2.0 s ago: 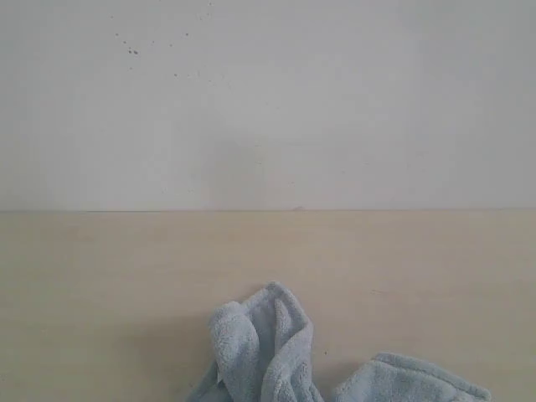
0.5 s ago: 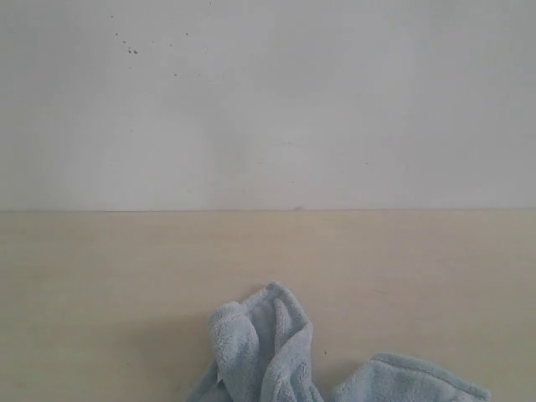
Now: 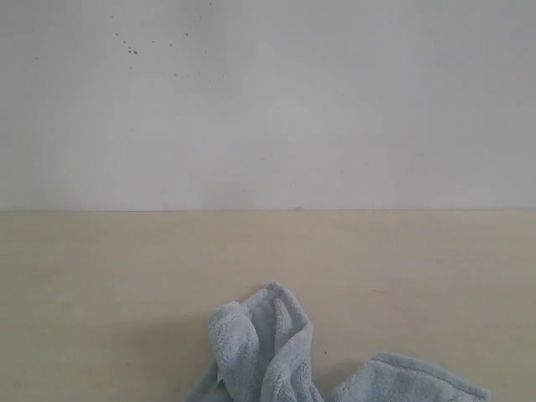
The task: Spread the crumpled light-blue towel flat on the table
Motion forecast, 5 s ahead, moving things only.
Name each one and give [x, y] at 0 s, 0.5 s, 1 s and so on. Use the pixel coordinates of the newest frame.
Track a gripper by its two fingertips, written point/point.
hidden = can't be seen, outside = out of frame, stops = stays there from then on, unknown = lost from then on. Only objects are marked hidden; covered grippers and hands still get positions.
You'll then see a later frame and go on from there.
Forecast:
robot's left gripper: outside [41, 327]/[44, 327] [201, 356]/[203, 356] [248, 335]/[249, 334] [249, 328]/[250, 327] [249, 328]/[250, 327] [249, 328]/[250, 328] [241, 343]/[243, 343] [230, 386]/[231, 389] outside outside
robot's right gripper: outside [491, 316]/[492, 315] outside [517, 395]/[518, 396] [409, 389]/[410, 389] [411, 390]/[422, 383] [396, 391]/[432, 376] outside [391, 400]/[391, 400] [464, 382]/[464, 382] [446, 369]/[446, 369]

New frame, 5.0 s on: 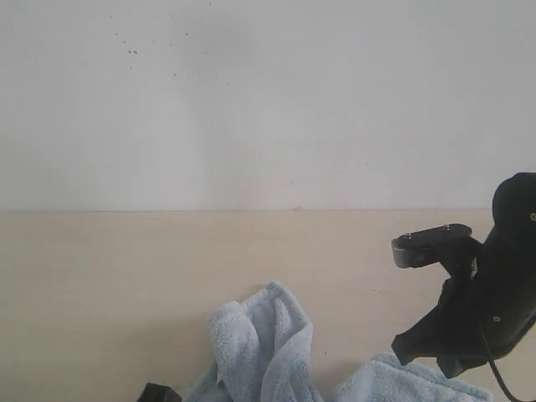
light-blue towel: [303, 362] [303, 362] [303, 362] [289, 362] [230, 358] [195, 355] [196, 354] [188, 354] [166, 327] [214, 249] [193, 327]
robot's left gripper: outside outside outside [168, 396]/[170, 400] [47, 330]/[51, 333] [67, 327]/[70, 330] [73, 318]/[76, 321] [42, 306]/[45, 308] [27, 232]/[31, 234] [17, 82]/[23, 83] [22, 274]/[27, 276]
robot's right gripper: [446, 369]/[446, 369] [448, 373]/[448, 373] [448, 375]/[448, 374] [448, 374]/[448, 374] outside outside outside outside [235, 271]/[235, 271] [294, 164]/[295, 164] [289, 392]/[307, 342]

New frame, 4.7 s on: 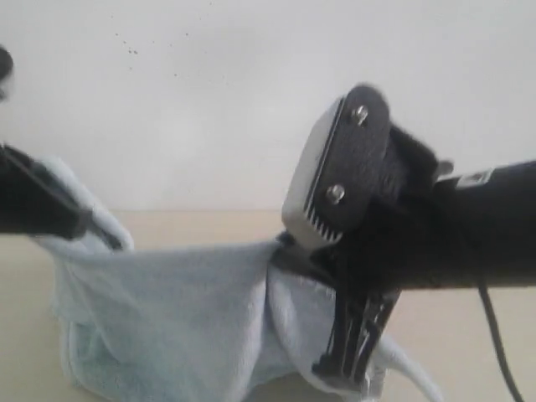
light-blue towel: [193, 314] [193, 333] [193, 352] [193, 353] [194, 353] [200, 354] [241, 355] [263, 356] [255, 356] [273, 358] [283, 342]
robot's left gripper: [42, 182]/[47, 184] [13, 288]/[18, 289] outside/[25, 356] [10, 314]/[62, 354] [46, 322]/[99, 357] [54, 317]/[106, 352] [8, 293]/[62, 329] [141, 355]/outside [143, 396]/outside [134, 372]/[135, 377] outside
robot's right gripper: [276, 259]/[279, 249] [291, 396]/[312, 347] [405, 382]/[440, 361] outside outside outside outside outside outside outside [502, 262]/[503, 262]

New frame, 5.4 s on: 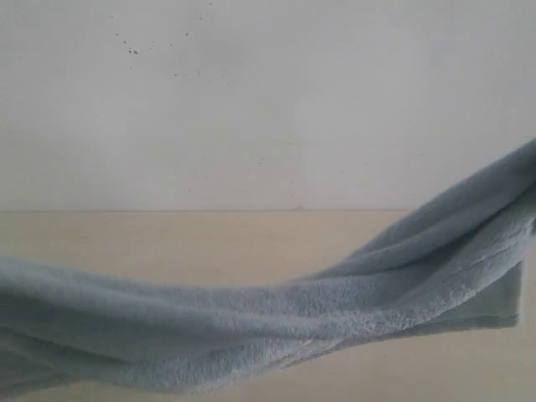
light-blue towel: [272, 312] [299, 318] [268, 254] [291, 307] [270, 332] [271, 336] stops
robot's left gripper: outside outside [48, 69]/[52, 69] [38, 328]/[42, 329] outside outside outside outside/[21, 336] outside outside outside
robot's right gripper: outside outside [507, 93]/[509, 93] [523, 330]/[524, 330] outside outside outside outside [468, 361]/[469, 361] [450, 384]/[450, 384] [438, 373]/[438, 373]

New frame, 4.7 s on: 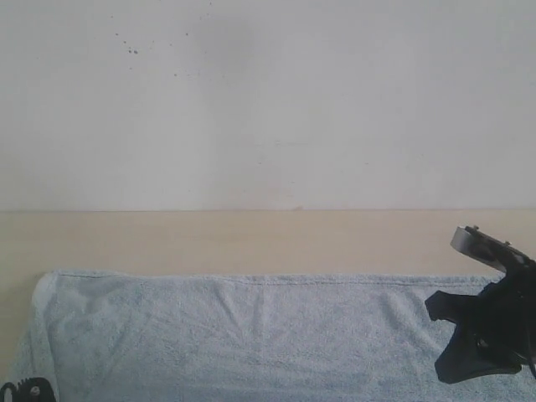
light-blue towel: [272, 339] [272, 339] [270, 339] [268, 339] [268, 339] [268, 339] [268, 339] [271, 339] [273, 339] [284, 337] [286, 337]
robot's left gripper: outside outside outside outside [9, 385]/[13, 388] [48, 250]/[52, 252] [99, 267]/[102, 267] [156, 269]/[159, 269] [172, 266]/[175, 266] [166, 260]/[169, 260] [119, 252]/[122, 252]
robot's right gripper: [440, 376]/[441, 376] [437, 372]/[437, 372] [437, 374]/[437, 374] [423, 368]/[423, 368] [441, 359]/[441, 359] [461, 273]/[461, 273] [480, 290]/[480, 290] [512, 306]/[512, 306] [534, 307]/[534, 306] outside [508, 234]/[509, 234]

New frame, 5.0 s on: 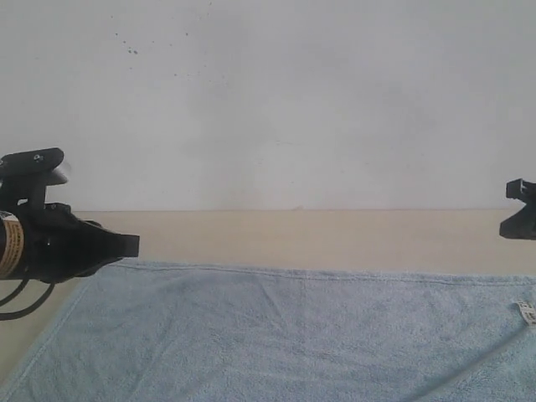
robot's left gripper: [119, 252]/[122, 252] [127, 253]/[130, 253] [127, 254]/[130, 254] [127, 254]/[130, 254] [127, 253]/[130, 254] [39, 161]/[42, 161] outside stops
robot's right gripper: [508, 234]/[509, 234] outside outside outside outside [517, 262]/[518, 262] [534, 101]/[534, 101] outside outside outside outside

